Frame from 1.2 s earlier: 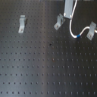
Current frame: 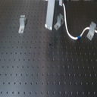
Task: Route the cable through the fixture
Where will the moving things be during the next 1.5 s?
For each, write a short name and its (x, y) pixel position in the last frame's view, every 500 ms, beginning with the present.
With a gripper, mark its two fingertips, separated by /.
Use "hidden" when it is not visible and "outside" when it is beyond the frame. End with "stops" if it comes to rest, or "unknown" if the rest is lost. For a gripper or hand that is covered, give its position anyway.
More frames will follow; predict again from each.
white cable with blue tape: (72, 37) (70, 35) (66, 31) (67, 33)
robot gripper: (61, 6)/(62, 5) (57, 7)/(58, 6) (55, 9)/(56, 8) (56, 13)/(57, 11)

